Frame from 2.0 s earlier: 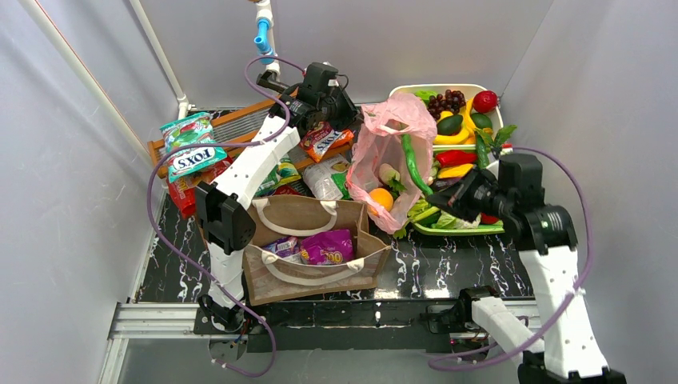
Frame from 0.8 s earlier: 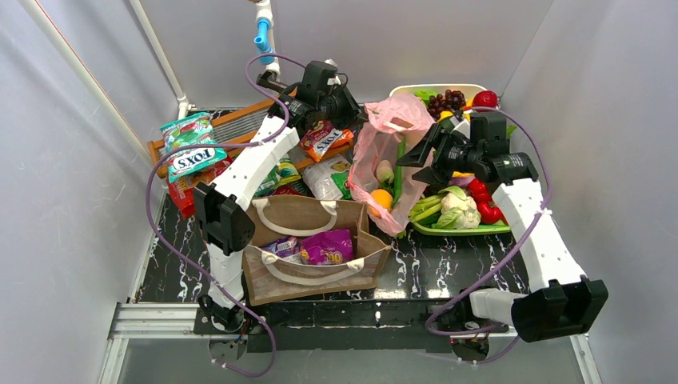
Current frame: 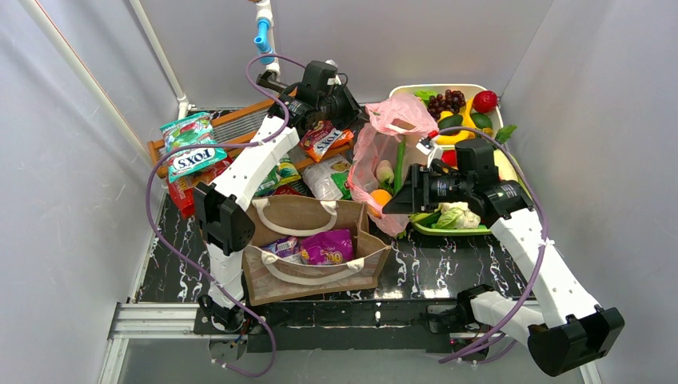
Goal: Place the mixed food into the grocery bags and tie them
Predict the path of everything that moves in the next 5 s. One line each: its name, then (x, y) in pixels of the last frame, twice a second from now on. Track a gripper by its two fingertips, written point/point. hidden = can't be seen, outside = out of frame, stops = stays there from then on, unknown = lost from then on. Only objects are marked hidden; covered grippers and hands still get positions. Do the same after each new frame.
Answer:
left gripper: (368, 116)/(366, 121) (369, 116)/(366, 121) (370, 116)/(368, 121) (376, 119)/(373, 123) (361, 129)/(355, 134) (335, 143)/(326, 151) (358, 181)/(350, 187) (363, 179)/(357, 188) (372, 172)/(365, 182) (381, 166)/(373, 175) (385, 166)/(379, 173)
right gripper: (382, 210)/(396, 211) (376, 219)/(388, 220) (375, 219)/(379, 222) (371, 195)/(374, 199) (368, 185)/(370, 189) (365, 182)/(368, 186) (362, 179)/(365, 184) (361, 178)/(364, 184) (362, 170)/(366, 175) (367, 157)/(376, 164) (380, 152)/(400, 168)

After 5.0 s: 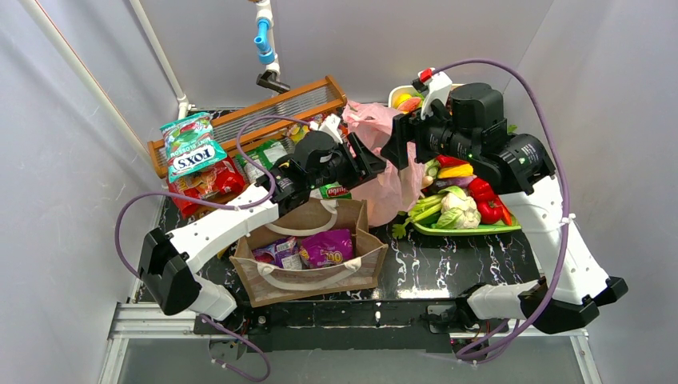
pink plastic bag: (383, 163) (385, 163) (386, 164) (389, 166) (395, 173) (403, 180) (404, 181) (402, 182) stops
long green vegetable: hidden (395, 175) (395, 175) hidden (391, 183) (389, 187) (390, 189) (390, 189) stops
left gripper: (386, 165)/(379, 173) (382, 172)/(376, 180) (382, 172)/(377, 180) (389, 168)/(384, 174) (394, 167)/(389, 173) (389, 178)/(383, 184) (391, 184)/(383, 190) (384, 188)/(377, 196) (384, 214)/(367, 229) (378, 202)/(372, 224) (373, 186)/(380, 215)
right gripper: (380, 153)/(400, 169) (364, 130)/(378, 144) (361, 130)/(374, 142) (389, 128)/(398, 138) (424, 143)/(429, 153) (430, 173)/(435, 181) (421, 182)/(425, 188) (417, 184)/(422, 190) (414, 184)/(420, 190) (413, 189)/(418, 194) (411, 193)/(416, 197)

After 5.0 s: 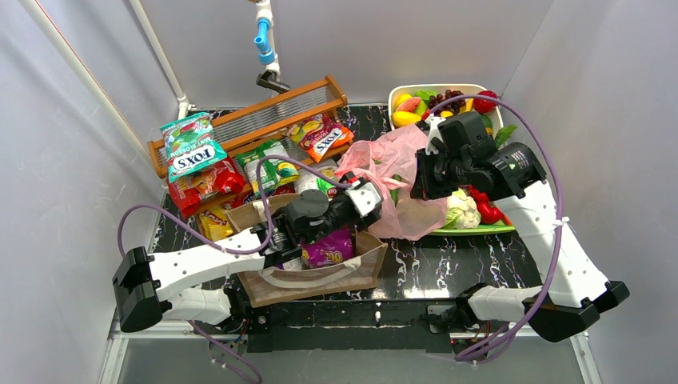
left gripper: (373, 187)/(379, 215) (373, 177)/(386, 212) (373, 172)/(388, 210) (372, 171)/(385, 204) (376, 181)/(384, 196) (378, 185)/(385, 194) (379, 184)/(386, 192) (379, 184)/(386, 191) (375, 181)/(381, 189) (372, 178)/(378, 187) (370, 178)/(377, 186)
right gripper: (411, 193)/(416, 197) (410, 194)/(415, 198) (410, 194)/(415, 198) (407, 194)/(413, 197) (404, 195)/(413, 198) (400, 189)/(416, 194) (399, 170)/(415, 176) (397, 194)/(413, 202) (390, 203)/(410, 209) (384, 210)/(406, 215) (379, 210)/(398, 216)

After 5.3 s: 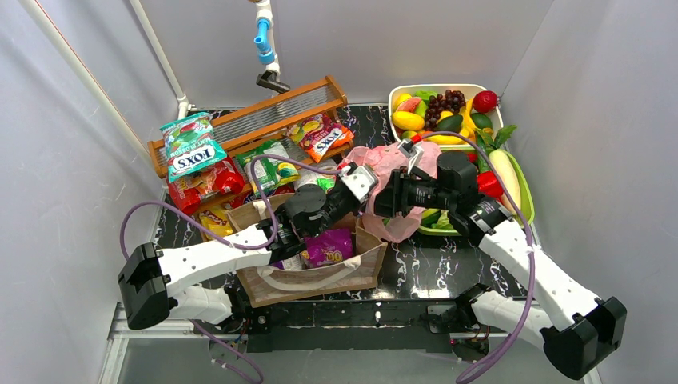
pink plastic bag: (394, 189) (393, 186) (391, 185) (390, 180) (385, 176) (389, 185) (394, 193) (398, 191) (398, 190) (402, 194) (405, 196)
left gripper: (370, 177)/(376, 186) (371, 178)/(378, 186) (371, 180)/(375, 189) (367, 186)/(370, 193) (354, 188)/(357, 195) (347, 188)/(349, 194) (347, 186)/(349, 192) (364, 164)/(364, 170) (358, 171)/(357, 177) (322, 191)/(319, 199) (346, 189)/(331, 202)
right gripper: (375, 210)/(392, 216) (387, 209)/(396, 215) (394, 194)/(399, 204) (395, 182)/(401, 189) (402, 173)/(406, 180) (421, 176)/(425, 182) (432, 181)/(436, 186) (429, 162)/(434, 168) (435, 166)/(439, 172) (451, 179)/(456, 184) (454, 180)/(458, 185)

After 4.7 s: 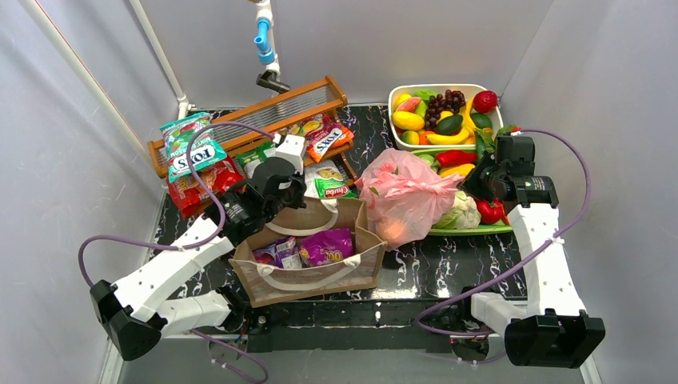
pink plastic bag: (406, 196) (405, 195) (405, 195) (405, 195) (405, 195) (404, 195) (404, 196) (397, 194) (393, 183) (393, 173) (395, 184)
orange fruit: (392, 230) (389, 229) (389, 229) (389, 229) (389, 229) (388, 228) (387, 226) (383, 227) (381, 216) (380, 207) (380, 219)
left gripper: (306, 197)/(302, 207) (367, 185)/(348, 199) (390, 159)/(387, 195) (397, 161)/(393, 198) (397, 162)/(391, 194) (393, 168)/(387, 193) (382, 180)/(378, 191) (358, 189)/(355, 196) (345, 171)/(342, 178) (344, 152)/(341, 159) (347, 175)/(342, 183)
right gripper: (459, 182)/(463, 188) (452, 178)/(456, 184) (447, 175)/(452, 181) (446, 175)/(450, 180) (445, 175)/(449, 180) (444, 174)/(449, 180) (443, 173)/(447, 179) (438, 179)/(442, 184) (438, 165)/(442, 170) (440, 148)/(445, 155) (434, 163)/(441, 178)

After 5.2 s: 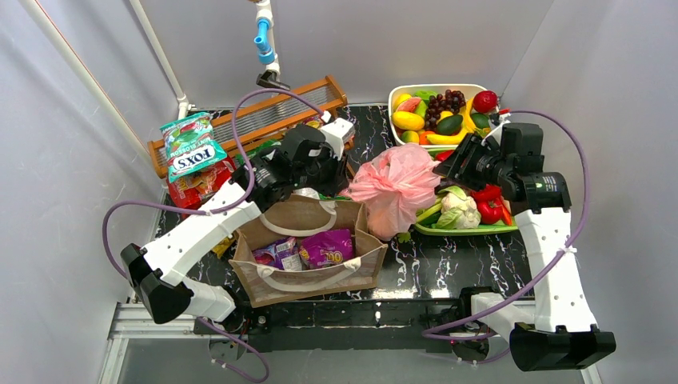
pink plastic bag: (395, 189) (397, 190) (397, 190) (397, 191) (397, 192) (397, 179) (396, 141) (348, 132) (305, 159) (301, 207) (310, 210)
left gripper: (349, 185)/(343, 193) (380, 174)/(377, 202) (397, 181)/(385, 207) (407, 183)/(392, 207) (396, 188)/(388, 198) (390, 174)/(384, 181) (382, 135)/(378, 144) (323, 138)/(318, 147) (272, 170)/(269, 178) (273, 212)/(270, 219) (289, 222)/(285, 230)
right gripper: (432, 170)/(440, 187) (437, 170)/(433, 191) (437, 170)/(430, 192) (435, 171)/(430, 192) (434, 173)/(432, 190) (436, 172)/(435, 187) (440, 169)/(438, 186) (440, 169)/(438, 186) (438, 169)/(436, 186) (431, 169)/(431, 188) (417, 169)/(425, 190)

